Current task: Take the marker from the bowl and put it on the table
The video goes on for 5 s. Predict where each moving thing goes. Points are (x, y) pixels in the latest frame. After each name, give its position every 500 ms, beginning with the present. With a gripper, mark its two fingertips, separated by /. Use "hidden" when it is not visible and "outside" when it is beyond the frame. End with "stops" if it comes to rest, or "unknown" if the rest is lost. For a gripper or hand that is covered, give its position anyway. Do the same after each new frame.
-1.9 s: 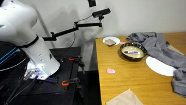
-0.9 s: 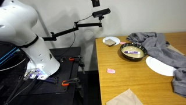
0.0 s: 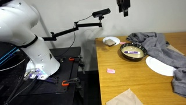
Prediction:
purple and white marker: (132, 52) (132, 52) (132, 52) (132, 52) (132, 52) (132, 52) (132, 52) (132, 51) (135, 45) (137, 38) (130, 30)
gripper: (127, 16)/(122, 12) (137, 27)/(132, 21) (137, 37)/(133, 30) (134, 43)/(132, 36) (134, 48)/(132, 42) (134, 53)/(131, 46) (135, 55)/(133, 49) (135, 55)/(133, 52) (135, 53)/(134, 52) (139, 43)/(138, 41) (133, 31)/(131, 29)

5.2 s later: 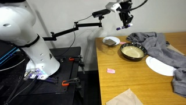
purple and white marker: (124, 27) (110, 26) (103, 33) (101, 39) (103, 42) (104, 48) (105, 51) (106, 54) (108, 56) (110, 56) (109, 56)
gripper: (127, 28)/(125, 27) (113, 26)/(111, 26) (106, 32)/(103, 32) (104, 38)/(102, 38) (107, 41)/(104, 41) (106, 46)/(104, 46) (107, 49)/(105, 49) (107, 53)/(105, 52) (111, 53)/(105, 51) (116, 46)/(106, 45) (119, 38)/(108, 37)

